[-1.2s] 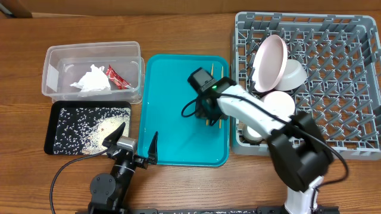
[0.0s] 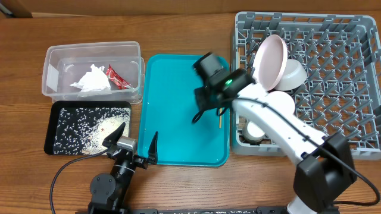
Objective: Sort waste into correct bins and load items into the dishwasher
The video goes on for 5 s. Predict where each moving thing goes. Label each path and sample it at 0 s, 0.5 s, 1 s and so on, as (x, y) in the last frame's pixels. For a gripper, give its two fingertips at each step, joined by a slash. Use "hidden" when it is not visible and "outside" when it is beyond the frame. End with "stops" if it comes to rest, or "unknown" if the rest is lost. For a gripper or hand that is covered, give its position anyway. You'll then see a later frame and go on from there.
wooden chopstick: (221, 97) (220, 97) (212, 93) (218, 85) (245, 76) stops
robot's right gripper: (201, 101)/(214, 97) (212, 107)/(223, 105) (216, 118)/(216, 118) (221, 73)/(221, 73) (239, 84)/(252, 84) (219, 94)/(254, 82) (285, 117)/(329, 99) (268, 126)/(301, 116) (265, 126)/(295, 118) stops

